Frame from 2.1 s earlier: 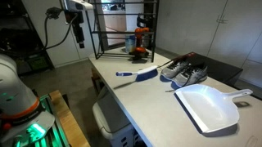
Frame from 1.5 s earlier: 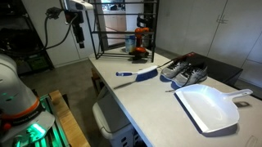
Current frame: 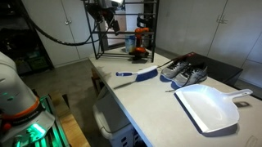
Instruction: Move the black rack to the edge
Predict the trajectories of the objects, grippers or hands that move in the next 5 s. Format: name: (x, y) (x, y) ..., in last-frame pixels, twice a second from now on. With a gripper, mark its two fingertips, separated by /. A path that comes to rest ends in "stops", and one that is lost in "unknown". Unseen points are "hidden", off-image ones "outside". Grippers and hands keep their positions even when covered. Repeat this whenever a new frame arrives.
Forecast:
gripper: (117, 36)/(110, 29) (121, 36)/(116, 28) (124, 38)/(121, 30) (125, 37)/(124, 34) (125, 36)/(124, 35) (125, 36)/(124, 35) (124, 37)/(124, 35) (126, 32)/(126, 31) (127, 27)/(126, 26) (131, 34)/(130, 29) (134, 41)/(132, 33)

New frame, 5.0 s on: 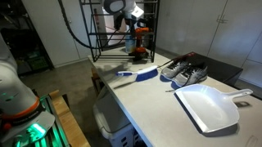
black metal rack: (122, 29) (122, 29) (122, 29) (122, 29) (122, 29) (121, 30) (119, 30) (117, 30) (115, 31) (113, 31) (113, 31)
black gloves: (138, 55) (138, 55) (138, 55) (138, 56) (138, 57) (138, 59) (135, 61) (133, 62) (132, 63) stops
gripper: (134, 41)/(132, 33) (135, 42)/(134, 34) (135, 40)/(134, 37) (134, 38)/(134, 36) (134, 39)/(134, 38) (132, 40)/(132, 39) (129, 41)/(130, 40) (125, 42)/(125, 42) (123, 43)/(123, 43) (123, 42)/(124, 39) (122, 34)/(121, 28)

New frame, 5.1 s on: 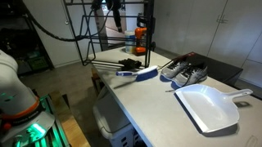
gripper: (121, 33)/(120, 26) (114, 28)/(109, 25) (111, 28)/(102, 27) (116, 24)/(105, 25) (119, 23)/(107, 24) (121, 22)/(109, 22) (122, 23)/(110, 22) (121, 23)/(109, 22) (120, 25)/(107, 25) (113, 27)/(100, 25) (108, 29)/(94, 27)

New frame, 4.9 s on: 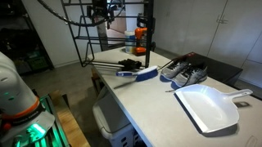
black metal rack: (111, 32) (111, 32) (110, 33) (109, 33) (107, 34) (107, 34) (108, 33) (110, 32) (111, 31) stops
gripper: (108, 29)/(94, 27) (99, 27)/(85, 25) (88, 33)/(79, 31) (101, 40)/(94, 38) (109, 25)/(100, 27) (111, 23)/(100, 25) (113, 20)/(101, 21) (116, 21)/(104, 19) (112, 22)/(100, 18) (106, 22)/(94, 17) (105, 21)/(94, 16)

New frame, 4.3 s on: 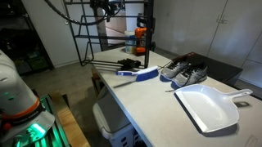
gripper: (108, 22)/(96, 18) (105, 21)/(93, 16) (105, 22)/(94, 16) (104, 23)/(93, 17) (102, 25)/(92, 18) (100, 28)/(90, 22) (97, 31)/(87, 24) (96, 31)/(86, 25) (96, 28)/(85, 24) (92, 28)/(82, 24) (87, 24)/(76, 22)

